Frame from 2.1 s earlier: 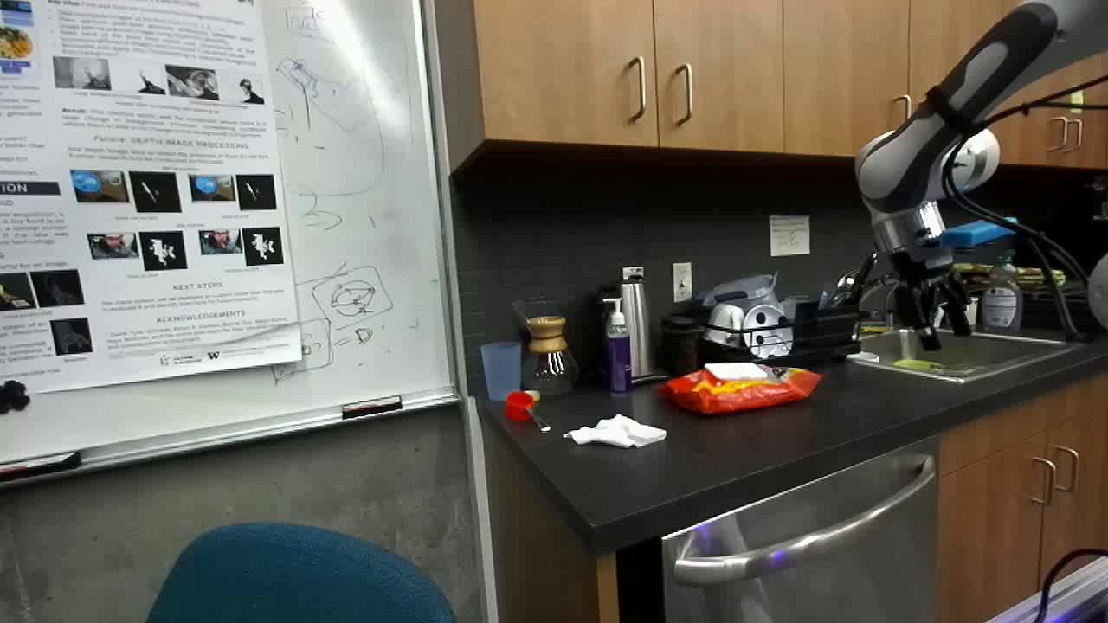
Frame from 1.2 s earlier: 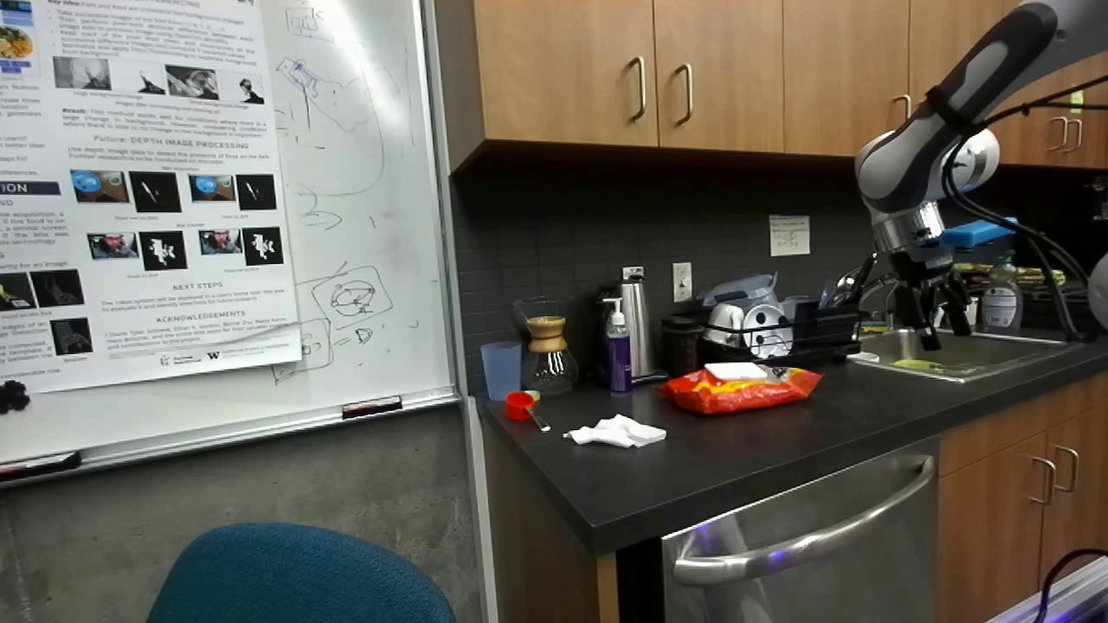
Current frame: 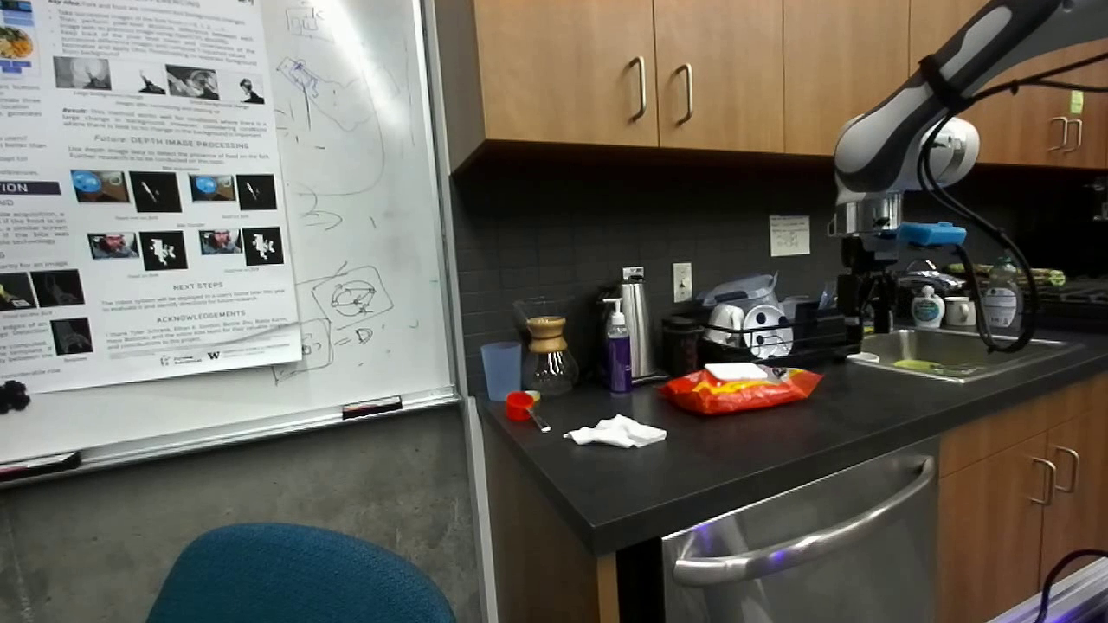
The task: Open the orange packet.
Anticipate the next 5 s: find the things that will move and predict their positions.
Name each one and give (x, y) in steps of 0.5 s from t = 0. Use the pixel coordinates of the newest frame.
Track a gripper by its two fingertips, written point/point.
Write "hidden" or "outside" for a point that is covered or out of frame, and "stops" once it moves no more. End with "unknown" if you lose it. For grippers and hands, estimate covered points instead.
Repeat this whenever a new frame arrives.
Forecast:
gripper: (881, 334)/(856, 340) (867, 335)/(840, 340) (850, 329)/(828, 338) (809, 320)/(801, 342) (787, 323)/(787, 353) (792, 336)/(792, 367) (792, 336)/(792, 367) (772, 330)/(773, 362) (762, 311)/(770, 347) (755, 304)/(764, 343) (744, 314)/(754, 356)

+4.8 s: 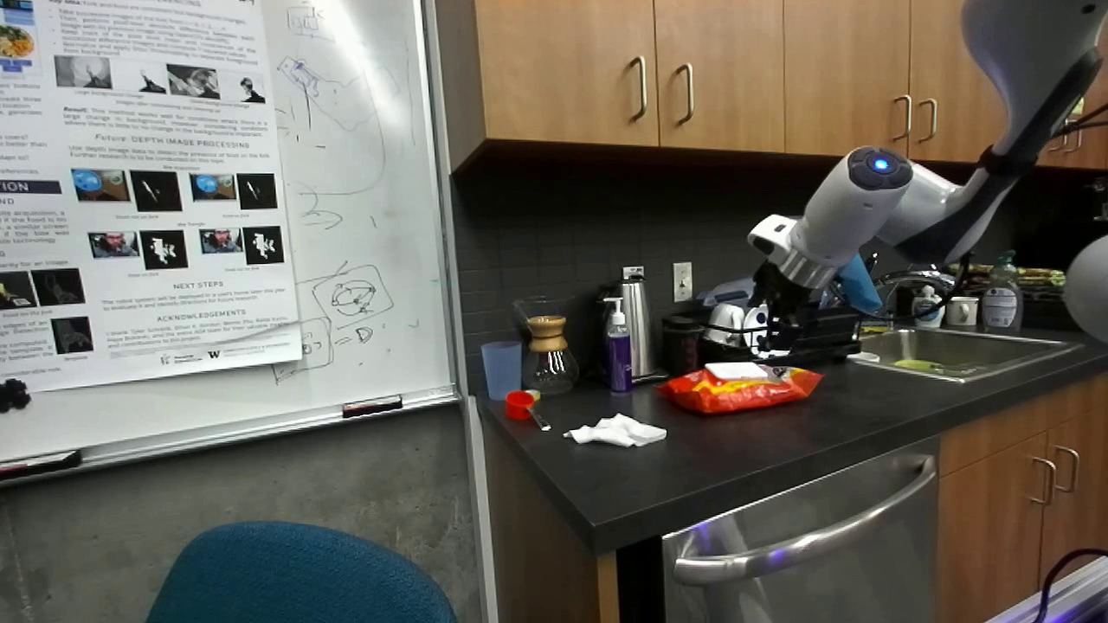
gripper: (750, 307)/(760, 347) (739, 339)/(749, 381) (728, 350)/(738, 391) (724, 345)/(735, 385) (727, 342)/(739, 381) (721, 334)/(734, 372) (725, 337)/(738, 375) (724, 344)/(735, 376) (725, 360)/(729, 370) stops

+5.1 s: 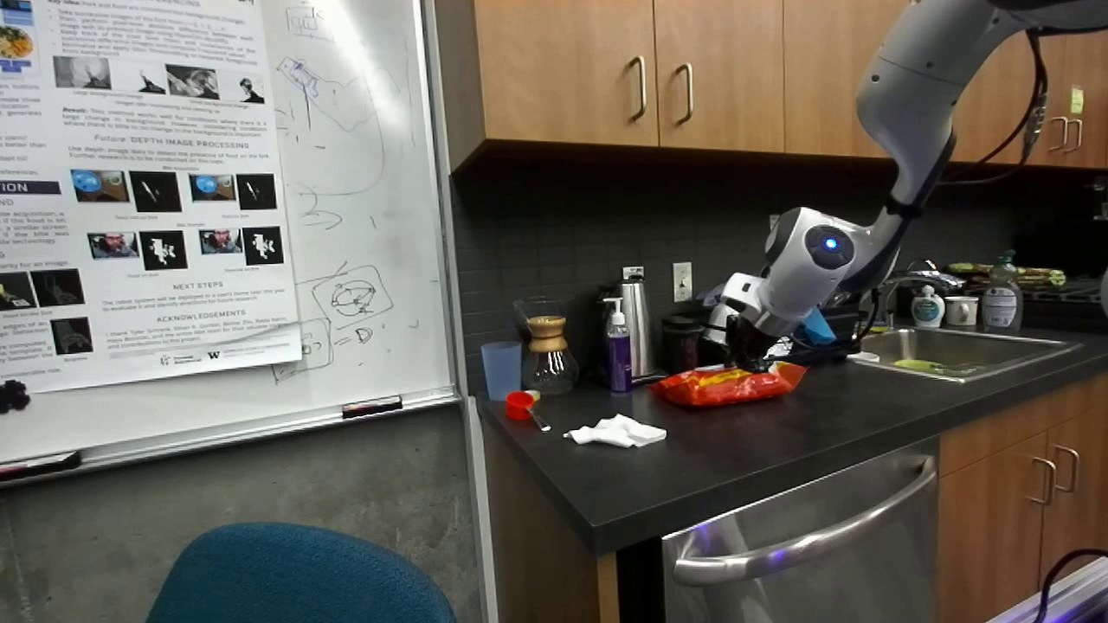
gripper: (726, 363)/(726, 364) (721, 357)/(721, 357) (717, 351)/(718, 351) (718, 352)/(718, 352) (719, 351)/(719, 352) (719, 345)/(719, 346) (716, 340)/(716, 341) (701, 331)/(701, 332) (689, 333)/(692, 338) (705, 337)/(716, 360) (708, 332)/(724, 367)

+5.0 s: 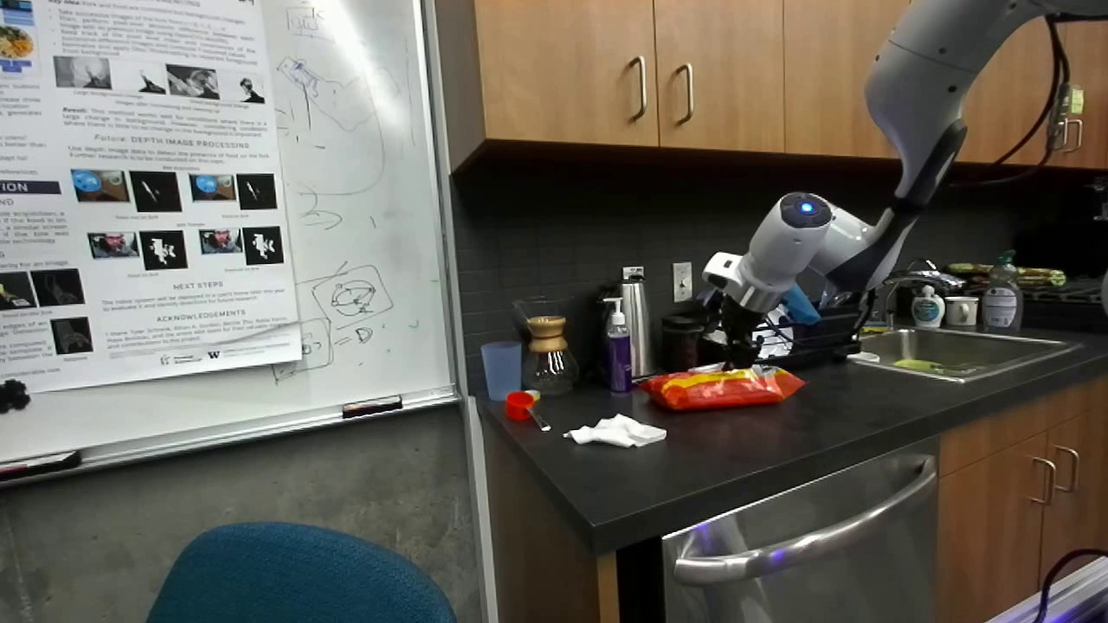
gripper: (708, 332)/(724, 367) (706, 331)/(722, 366) (701, 333)/(717, 368) (697, 329)/(712, 363) (692, 325)/(706, 359) (682, 321)/(696, 356) (676, 320)/(690, 354) (672, 320)/(686, 354) stops

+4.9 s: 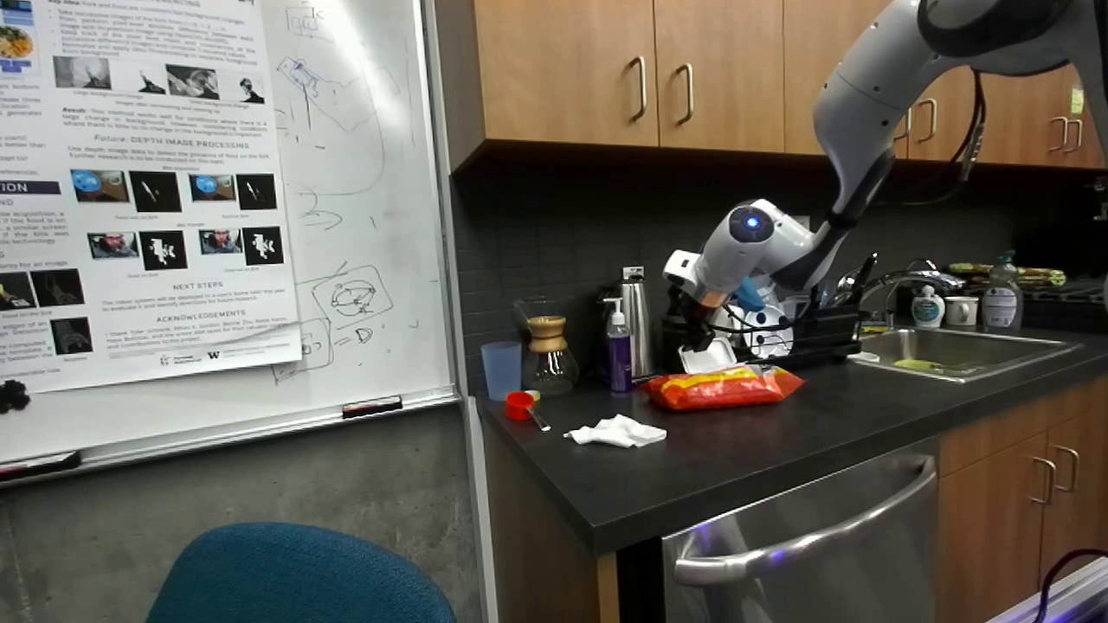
gripper: (670, 314)/(685, 347) (674, 307)/(690, 341) (692, 308)/(709, 342) (716, 325)/(737, 357) (715, 333)/(725, 347) (712, 336)/(712, 336) (702, 335)/(702, 335) (693, 341)/(694, 342) (693, 348)/(693, 348) (696, 356)/(696, 357) (695, 363)/(695, 364)

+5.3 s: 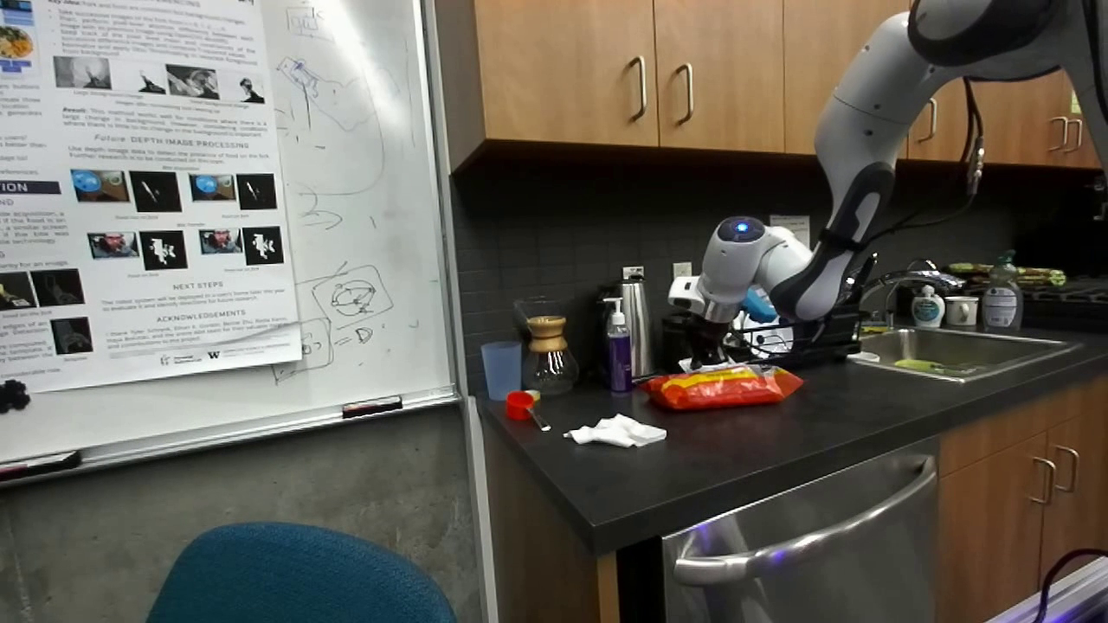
gripper: (695, 365)/(695, 365) (694, 362)/(694, 363) (702, 350)/(702, 350) (724, 350)/(731, 359) (744, 327)/(763, 348) (782, 302)/(806, 322) (784, 300)/(809, 320) (792, 307)/(802, 330) (799, 316)/(788, 339) (804, 322)/(781, 346) (804, 322)/(781, 346)

